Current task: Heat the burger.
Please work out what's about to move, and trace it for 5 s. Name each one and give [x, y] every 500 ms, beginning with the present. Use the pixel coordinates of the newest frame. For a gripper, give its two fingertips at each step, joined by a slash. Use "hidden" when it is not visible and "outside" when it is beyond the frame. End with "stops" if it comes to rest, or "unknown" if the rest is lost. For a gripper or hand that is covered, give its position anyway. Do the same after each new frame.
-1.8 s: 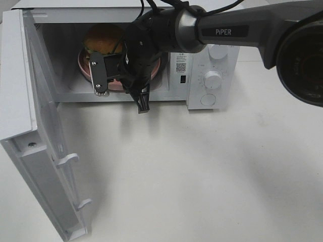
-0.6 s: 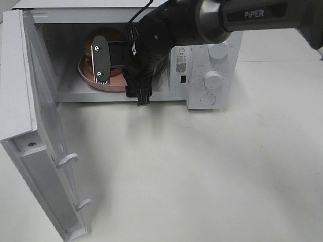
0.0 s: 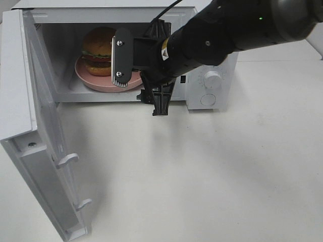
right gripper: [143, 52]/[138, 97] [175, 62]/[164, 118] [220, 115]/[217, 144] [256, 158]/[259, 164] outside outside outside outside outside outside outside

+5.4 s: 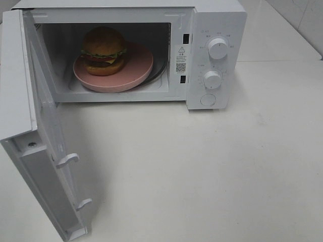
white microwave door: [38, 120] [38, 120] [38, 120] [38, 120] [38, 120] [52, 113] [75, 102] [90, 89] [101, 76] [105, 66] [105, 63]
left gripper: outside outside outside outside outside outside [45, 84]/[48, 89] [67, 77]/[70, 81] [102, 65]/[106, 69] [131, 49]/[135, 52] [149, 44]/[153, 47]

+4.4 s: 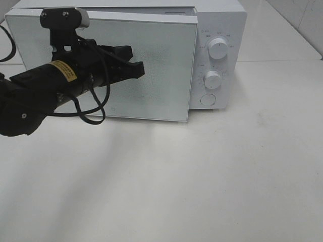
left gripper: [127, 50]/[131, 52] [145, 45]/[149, 48] [163, 41]/[167, 43] [157, 57]/[161, 60] [156, 97]/[160, 101] [82, 103]/[87, 104] outside outside outside outside outside

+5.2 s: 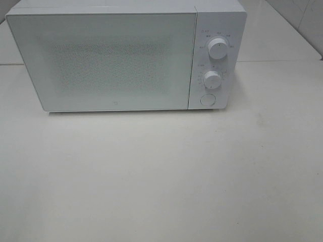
right gripper: outside outside outside outside outside outside outside outside [291, 54]/[289, 60] [265, 58]/[261, 63] [236, 80]/[231, 84]

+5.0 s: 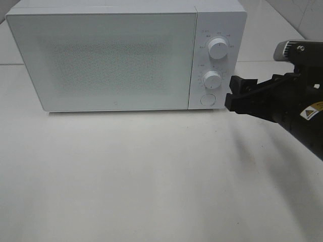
right gripper: [236, 80]/[231, 84] [229, 96]/[224, 96] [224, 100]/[219, 98] [224, 91]/[210, 90] [227, 88]/[198, 87] [228, 84]/[196, 83] [229, 80]/[194, 79] [230, 77]/[193, 76] [228, 78]/[195, 77] [221, 78]/[201, 79] [218, 75]/[206, 82]

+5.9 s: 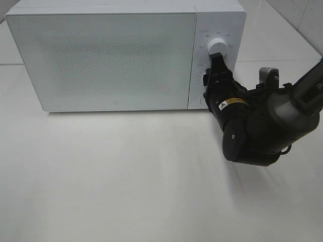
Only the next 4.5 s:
right gripper: [211, 71]/[213, 89] [215, 71]/[209, 88] [215, 71]/[209, 88] [215, 71]/[210, 88] [212, 68]/[207, 95] [207, 71]/[205, 108] [199, 74]/[212, 110] [193, 80]/[215, 107] [197, 111]/[194, 117] [230, 126]/[229, 132]

